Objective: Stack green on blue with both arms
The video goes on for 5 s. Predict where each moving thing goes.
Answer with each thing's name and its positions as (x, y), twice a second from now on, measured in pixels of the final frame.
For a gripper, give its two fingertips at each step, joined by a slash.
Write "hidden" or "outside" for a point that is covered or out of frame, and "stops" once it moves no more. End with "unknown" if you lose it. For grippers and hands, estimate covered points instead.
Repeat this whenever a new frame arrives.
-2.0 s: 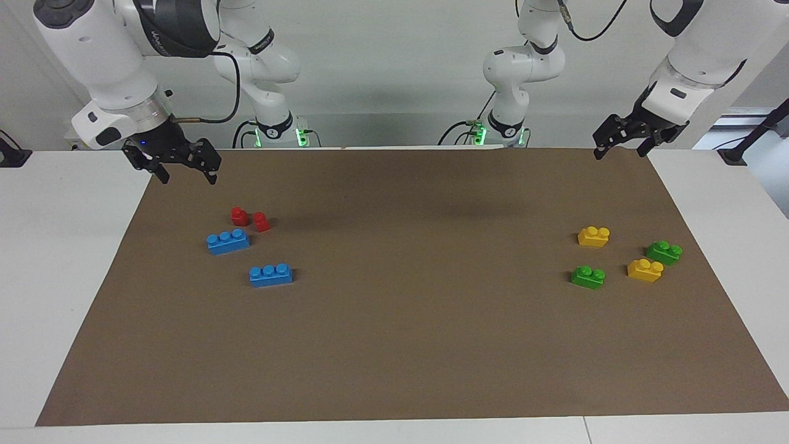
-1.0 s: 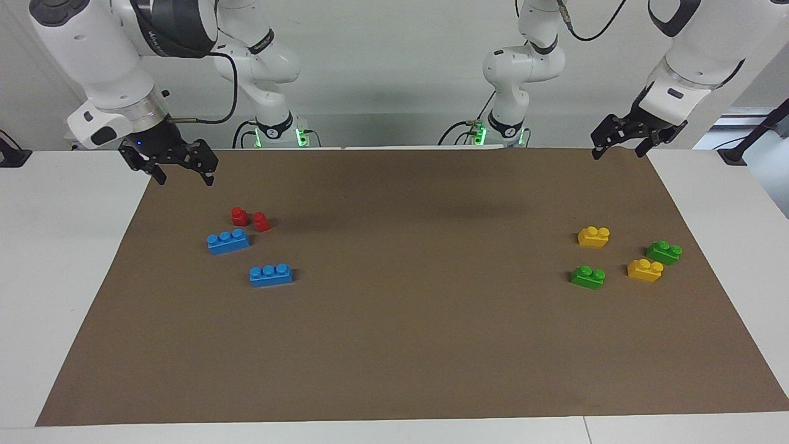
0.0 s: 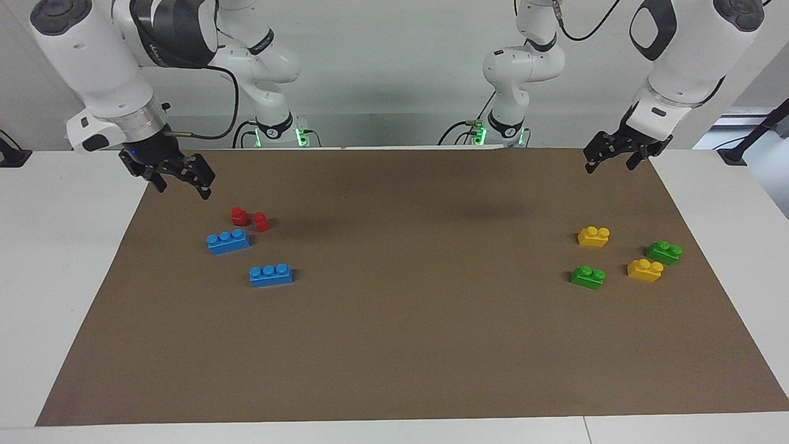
robot's left gripper: (592, 170)/(629, 166) (592, 178)/(628, 174) (590, 202)/(621, 193) (594, 232)/(614, 214) (601, 267)/(606, 242) (604, 283)/(603, 256) (595, 284)/(595, 256) (601, 287)/(598, 259) (599, 291)/(596, 262) (597, 287)/(595, 271) (600, 287)/(598, 276)
robot's right gripper: (164, 189)/(206, 195) (183, 222)/(213, 240) (214, 236)/(229, 263) (232, 246)/(238, 275) (242, 249)/(245, 279) (244, 253)/(247, 283) (246, 252)/(250, 282) (252, 253)/(255, 284) (252, 259)/(254, 289) (252, 262)/(253, 292) (257, 269)/(257, 288)

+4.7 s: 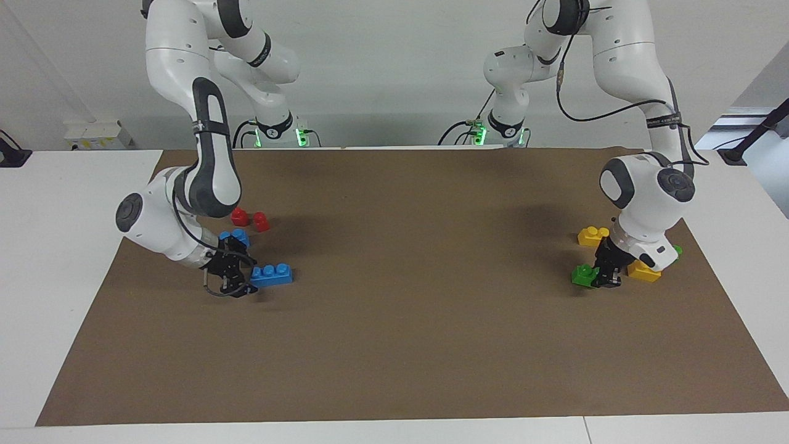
blue brick: (271, 275) (272, 275) (275, 277) (329, 268) (381, 259) (412, 251) stops
green brick: (588, 276) (589, 275) (574, 259) (544, 241) (519, 230) (500, 226) (471, 223) (440, 222) (429, 229) (426, 237) (424, 241)
robot's left gripper: (598, 285)/(596, 275) (599, 285)/(598, 275) (584, 268)/(583, 257) (551, 252)/(550, 241) (531, 238)/(529, 227) (511, 235)/(509, 224) (483, 235)/(481, 224) (447, 231)/(446, 221) (437, 237)/(436, 228) (434, 247)/(433, 238) (432, 251)/(431, 242)
robot's right gripper: (254, 265)/(255, 291) (259, 273)/(259, 285) (261, 275)/(260, 286) (313, 264)/(313, 276) (375, 255)/(374, 266) (397, 249)/(396, 259) (405, 243)/(405, 253) (403, 250)/(404, 260) stops

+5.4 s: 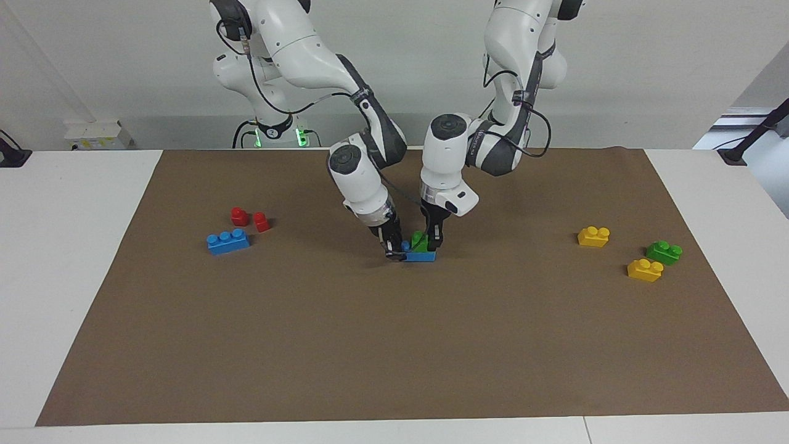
robot's left gripper: (432, 252)/(430, 242) (440, 257)/(437, 233) (486, 264)/(483, 236) (533, 271)/(533, 242) (571, 266)/(583, 241) (591, 247)/(617, 227) (596, 204)/(632, 192) (588, 169)/(627, 159) (586, 162)/(626, 158) stops
robot's right gripper: (403, 250)/(404, 260) (401, 244)/(402, 265) (358, 248)/(363, 276) (271, 239)/(289, 259) (216, 207)/(246, 217) (187, 178)/(227, 182) stops

